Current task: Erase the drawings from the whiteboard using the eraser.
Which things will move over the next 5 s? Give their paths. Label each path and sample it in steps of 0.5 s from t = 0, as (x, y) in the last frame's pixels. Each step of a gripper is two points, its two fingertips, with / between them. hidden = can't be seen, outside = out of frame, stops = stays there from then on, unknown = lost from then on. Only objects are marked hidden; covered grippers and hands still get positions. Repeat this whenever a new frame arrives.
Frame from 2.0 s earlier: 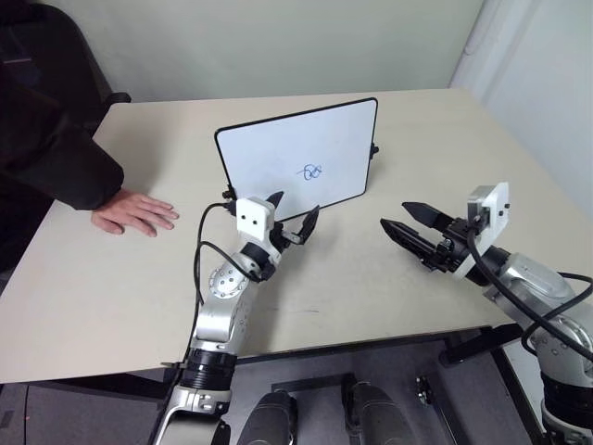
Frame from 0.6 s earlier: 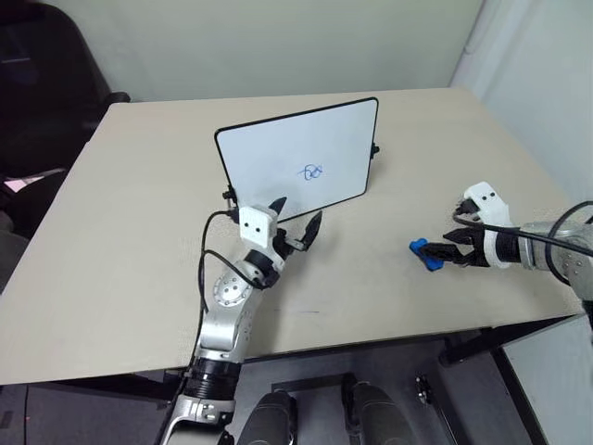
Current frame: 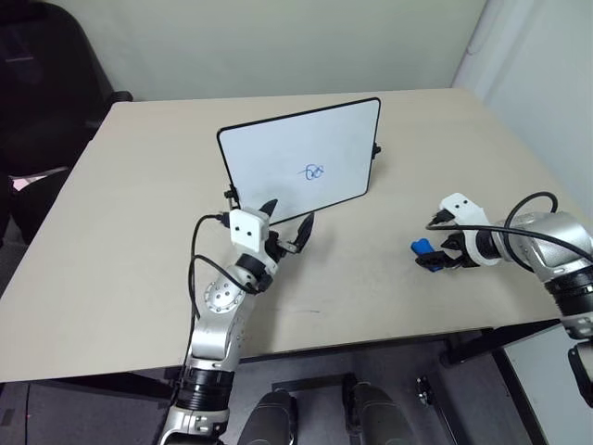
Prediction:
blue bone-shaped eraser: (427, 255) (427, 253) (409, 232) (353, 184) (318, 170) (300, 175) (297, 184) (297, 180) (295, 175) (272, 176) (273, 173)
left gripper: (277, 198)/(313, 211) (277, 199)/(313, 211) (276, 198)/(313, 210) (262, 192)/(299, 204) (256, 192)/(293, 203) stops
right gripper: (415, 261)/(440, 246) (423, 256)/(435, 248) (406, 237)/(417, 229) (348, 188)/(360, 182) (313, 175)/(325, 169) (297, 180)/(309, 172) (294, 187)/(306, 181) (292, 184)/(305, 178) (290, 180)/(303, 173) (268, 182)/(281, 174) (269, 179)/(282, 172)

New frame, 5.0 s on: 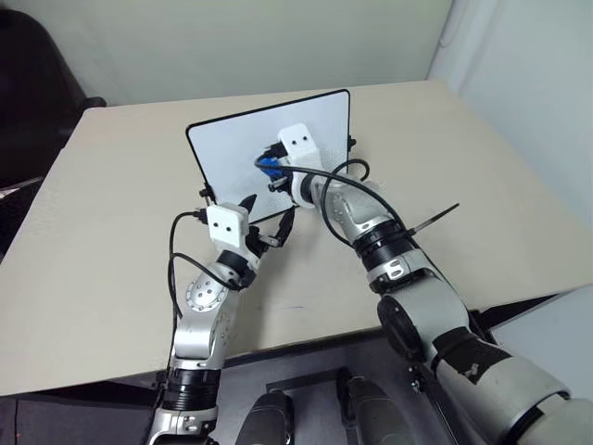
blue bone-shaped eraser: (273, 173) (324, 175) (283, 184) (289, 181) (296, 178) (296, 179) (282, 181) (282, 185) (283, 182) (307, 170) (351, 169)
right gripper: (269, 179)/(282, 172) (317, 177)/(332, 172) (276, 188)/(290, 181) (283, 185)/(297, 178) (290, 182)/(304, 176) (290, 184)/(304, 177) (277, 186)/(291, 179) (276, 189)/(290, 182) (277, 186)/(291, 180) (301, 174)/(315, 167) (344, 172)/(358, 166)

